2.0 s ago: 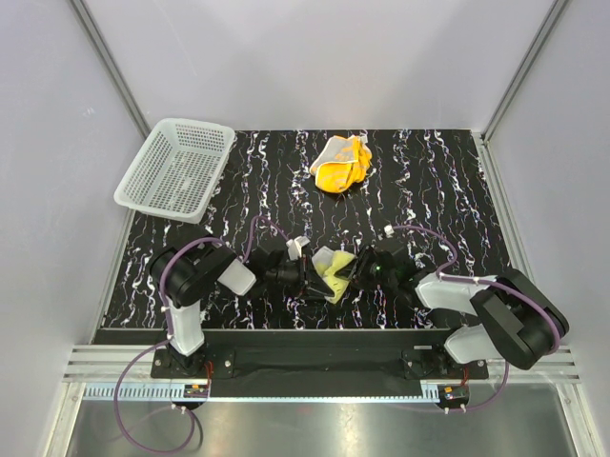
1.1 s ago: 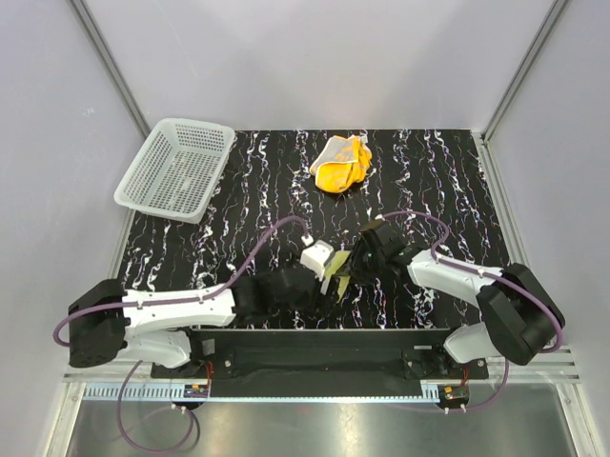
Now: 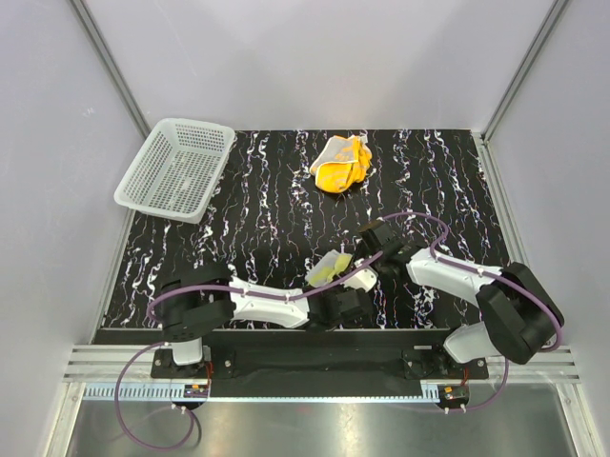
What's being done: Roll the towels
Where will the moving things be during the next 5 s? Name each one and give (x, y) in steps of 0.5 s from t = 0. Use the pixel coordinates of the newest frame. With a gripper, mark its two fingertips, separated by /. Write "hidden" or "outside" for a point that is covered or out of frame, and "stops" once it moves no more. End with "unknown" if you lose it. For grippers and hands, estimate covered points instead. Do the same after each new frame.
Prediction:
yellow rolled towel: (331, 271) (342, 274) (363, 278) (367, 280) (360, 276) (353, 270) (351, 268) (349, 266) (348, 255) (352, 253) (355, 254)
robot's left gripper: (332, 291)/(337, 296) (337, 294)/(343, 299) (349, 296)/(354, 301) (349, 295)/(354, 299) (348, 290)/(352, 291) (341, 285)/(344, 284) (344, 284)/(347, 282) (343, 283)/(346, 281) (317, 268)/(329, 259) (213, 222)/(232, 204) (169, 231)/(186, 207)
robot's right gripper: (341, 279)/(348, 282) (340, 272)/(367, 286) (372, 259)/(400, 275) (385, 251)/(410, 270) (366, 258)/(385, 273) (361, 267)/(379, 282) (351, 266)/(369, 280) (343, 264)/(350, 270) (344, 253)/(351, 257) (350, 249)/(357, 253) (352, 254)/(359, 257)

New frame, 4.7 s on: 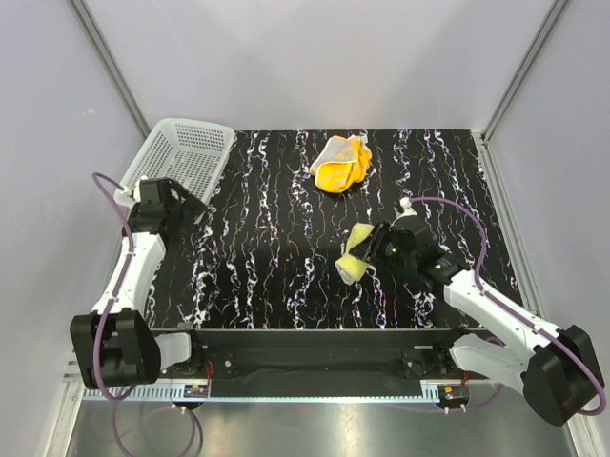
yellow rolled towel: (355, 252) (356, 255) (352, 252) (327, 229) (286, 203) (272, 224) (267, 227) (276, 228) (245, 213) (210, 199) (206, 197)
white plastic basket: (176, 170) (176, 170) (194, 165) (235, 178) (288, 204) (297, 212) (299, 214) (299, 214) (257, 200) (220, 186) (215, 183)
robot's left gripper: (185, 229)/(203, 207) (166, 229)/(181, 205) (178, 205)/(180, 202) (200, 218)/(202, 216) (237, 236)/(240, 234) (242, 240)/(245, 239) (242, 240)/(246, 239) (242, 240)/(245, 239) (210, 236)/(213, 234) (181, 226)/(183, 224) (168, 237)/(183, 219)
robot's right gripper: (351, 252)/(359, 255) (352, 254)/(359, 258) (352, 255)/(359, 258) (319, 224)/(325, 224) (279, 204)/(283, 205) (260, 231)/(266, 232) (260, 225)/(279, 226) (268, 220)/(296, 219) (305, 179)/(338, 181) (346, 180)/(376, 187) (350, 163)/(375, 172)

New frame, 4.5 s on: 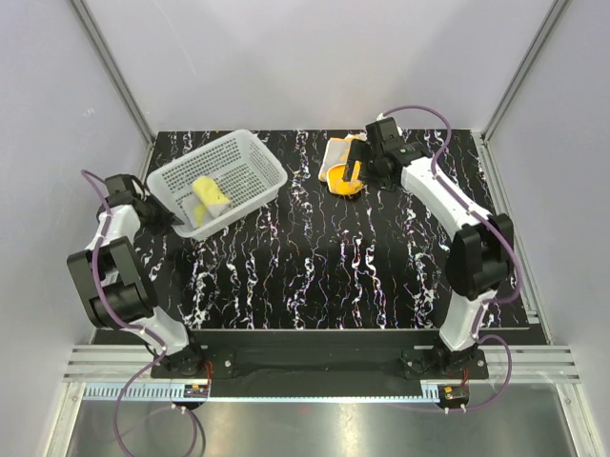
yellow rolled towel: (209, 198) (206, 197) (203, 195) (202, 193) (206, 184) (215, 176) (221, 179) (222, 179) (222, 179) (222, 179) (222, 173)
white plastic basket: (217, 185) (215, 183) (213, 182) (212, 180) (220, 172) (228, 165) (235, 166) stops
orange and grey towel: (347, 165) (347, 165) (347, 165) (347, 165) (347, 165) (347, 165) (347, 165) (353, 160) (359, 155) (366, 149) (372, 187)
robot's left gripper: (179, 226)/(182, 223) (168, 237)/(183, 219) (173, 229)/(179, 220) (164, 206)/(170, 197) (168, 175)/(176, 166) (178, 160)/(192, 143) (166, 155)/(183, 134) (161, 161)/(178, 141) (163, 172)/(184, 152) (234, 208)/(258, 195) (248, 221)/(272, 209)
robot's right gripper: (347, 180)/(376, 187) (350, 160)/(374, 170) (349, 142)/(370, 152) (349, 157)/(366, 165) (350, 156)/(367, 164) (351, 147)/(368, 155) (350, 148)/(367, 155) (355, 156)/(361, 159) (360, 156)/(360, 156) (375, 121)/(375, 121) (381, 181)/(381, 181)

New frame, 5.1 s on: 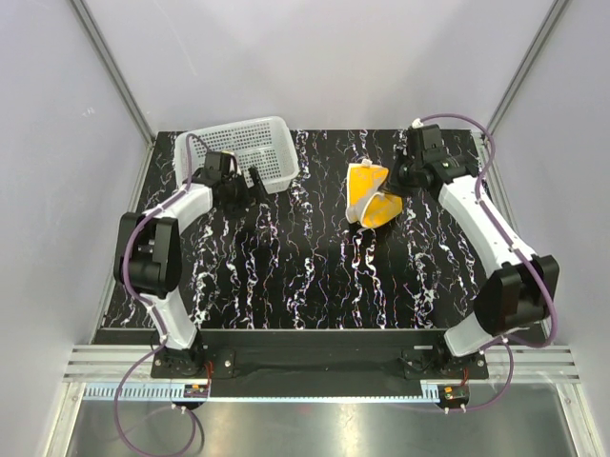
orange and grey towel: (373, 196) (374, 215) (376, 223) (377, 225) (377, 225) (377, 225) (377, 216) (381, 179) (382, 190) (379, 229) (378, 259)
robot's left gripper: (248, 214)/(271, 202) (261, 217)/(286, 211) (286, 248)/(310, 246) (289, 253)/(312, 252) (287, 257)/(311, 256) (288, 258)/(312, 257) (288, 258)/(312, 257) (290, 258)/(313, 257) (290, 260)/(315, 260) (283, 246)/(310, 240) (313, 218)/(338, 210)
robot's right gripper: (382, 190)/(382, 190) (390, 235)/(393, 236) (393, 263)/(398, 266) (391, 286)/(403, 294) (385, 280)/(395, 287) (392, 282)/(395, 284) (396, 271)/(396, 271) (388, 158)/(388, 158) (399, 161)/(399, 161) (404, 252)/(404, 252) (407, 265)/(407, 265)

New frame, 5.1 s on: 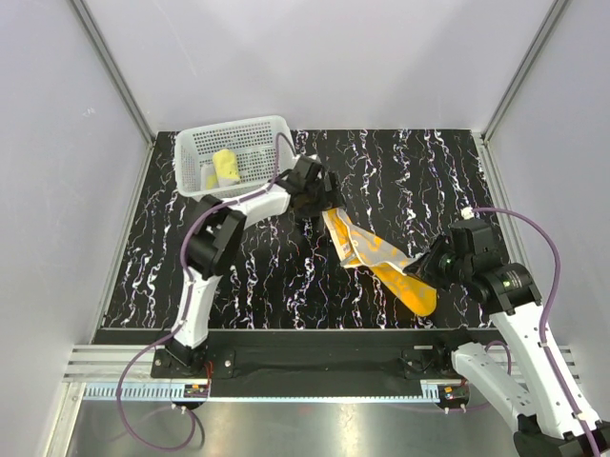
orange and grey towel: (378, 261) (378, 261) (379, 262) (370, 256) (318, 197) (313, 254) (313, 285) stops
robot's left gripper: (319, 214)/(345, 206) (324, 201)/(345, 196) (334, 206)/(341, 206) (321, 205)/(321, 205) (254, 152)/(254, 152) (222, 251)/(228, 250) (215, 262)/(248, 254) (216, 282)/(241, 265) (240, 275)/(253, 263) (240, 281)/(255, 269) (260, 278)/(260, 278)
robot's right gripper: (406, 271)/(406, 271) (406, 275)/(406, 275) (406, 280)/(406, 280) (403, 269)/(403, 269) (388, 183)/(388, 183) (392, 267)/(392, 267) (389, 263)/(409, 281) (383, 254)/(403, 270) (383, 255)/(403, 270) (384, 258)/(404, 273) (384, 263)/(404, 277)

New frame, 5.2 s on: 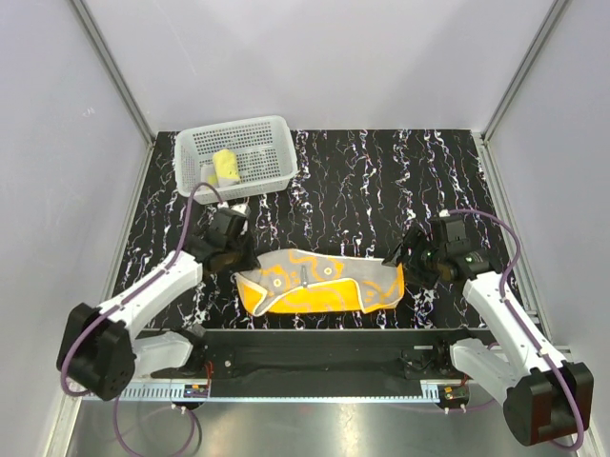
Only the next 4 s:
orange and grey towel: (317, 284) (305, 272) (300, 272) (299, 272) (300, 270) (301, 266) (305, 266) (306, 265) (302, 253)
robot's left gripper: (258, 265)/(258, 265) (218, 267)/(251, 263) (217, 290)/(248, 279) (205, 269)/(227, 250) (234, 253)/(242, 245) (227, 241)/(227, 241) (220, 271)/(237, 254) (234, 275)/(239, 268) (214, 241)/(227, 232)
robot's right gripper: (384, 262)/(405, 277) (385, 267)/(405, 282) (381, 269)/(401, 283) (379, 268)/(398, 282) (382, 271)/(387, 275) (387, 243)/(387, 243) (393, 244)/(393, 244) stops

